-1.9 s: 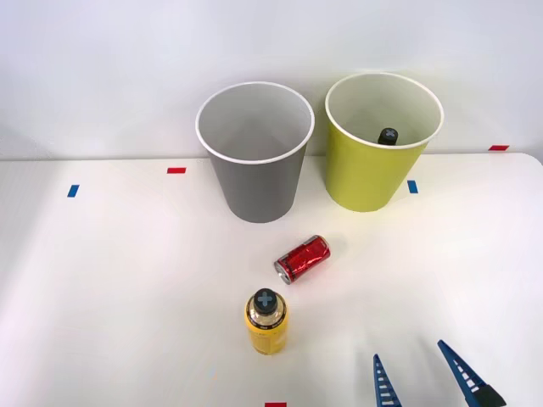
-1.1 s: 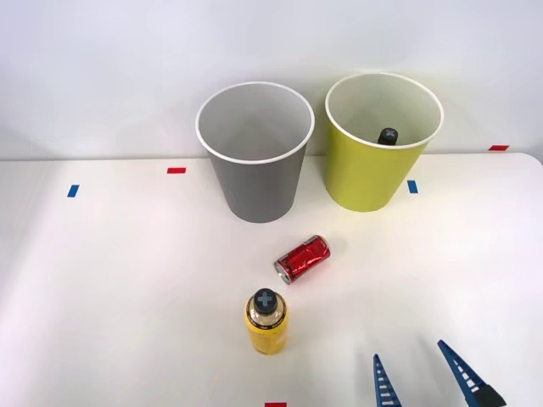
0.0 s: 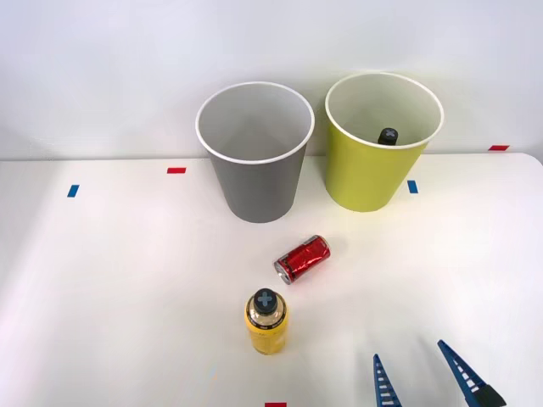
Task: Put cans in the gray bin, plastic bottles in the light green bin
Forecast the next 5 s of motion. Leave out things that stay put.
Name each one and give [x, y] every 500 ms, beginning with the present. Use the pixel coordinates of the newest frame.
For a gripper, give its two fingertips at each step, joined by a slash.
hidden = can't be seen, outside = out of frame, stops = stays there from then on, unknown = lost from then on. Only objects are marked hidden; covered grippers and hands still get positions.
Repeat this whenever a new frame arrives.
robot's right gripper: [379, 358]/[439, 345] [379, 358]/[439, 345] [374, 366]/[431, 340] [351, 379]/[402, 336] [313, 378]/[361, 328] [291, 378]/[338, 325] [264, 369]/[311, 316] [243, 348]/[290, 299] [223, 329]/[270, 283] [217, 326]/[263, 279] [230, 313]/[251, 291]

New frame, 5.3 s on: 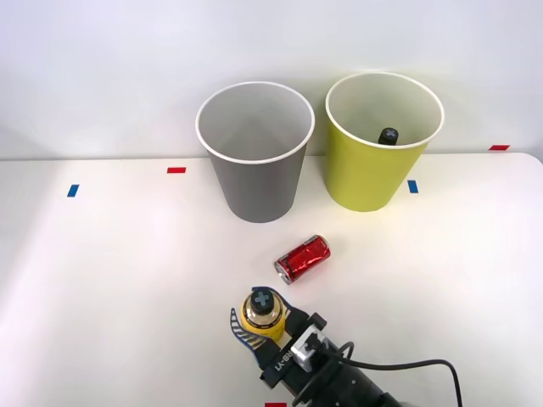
yellow plastic bottle with black cap: [264, 321] [303, 302] [363, 274] [404, 237] [409, 194] [410, 117] [408, 55] [400, 36] [395, 32] stops
robot's right gripper: [236, 306]/[248, 294] [269, 284]/[282, 274] [342, 250]/[356, 243] [381, 210]/[396, 206] [382, 171]/[397, 168] [384, 77]/[401, 75] [388, 23]/[404, 22] [378, 15]/[393, 15] stops

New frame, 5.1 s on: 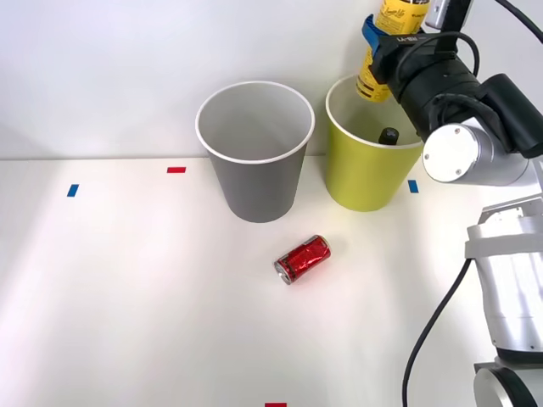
yellow plastic bottle with black cap: [394, 30] [374, 73] [355, 117] [357, 135] [358, 153] [360, 165] stops
robot's right gripper: [376, 16]/[391, 15] [373, 14]/[390, 14] [347, 15]/[402, 16] [349, 5]/[404, 8] [389, 31]/[445, 36] [416, 127]/[470, 132] [417, 190]/[476, 190] [416, 209]/[477, 206] [420, 242]/[480, 242] [412, 277]/[470, 282] [392, 309]/[447, 302]

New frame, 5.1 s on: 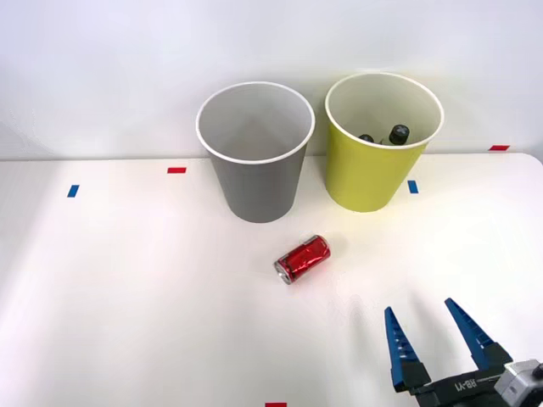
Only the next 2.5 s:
robot's right gripper: [391, 314]/[446, 305] [381, 341]/[443, 324] [398, 353]/[463, 338] [405, 349]/[471, 336] stops

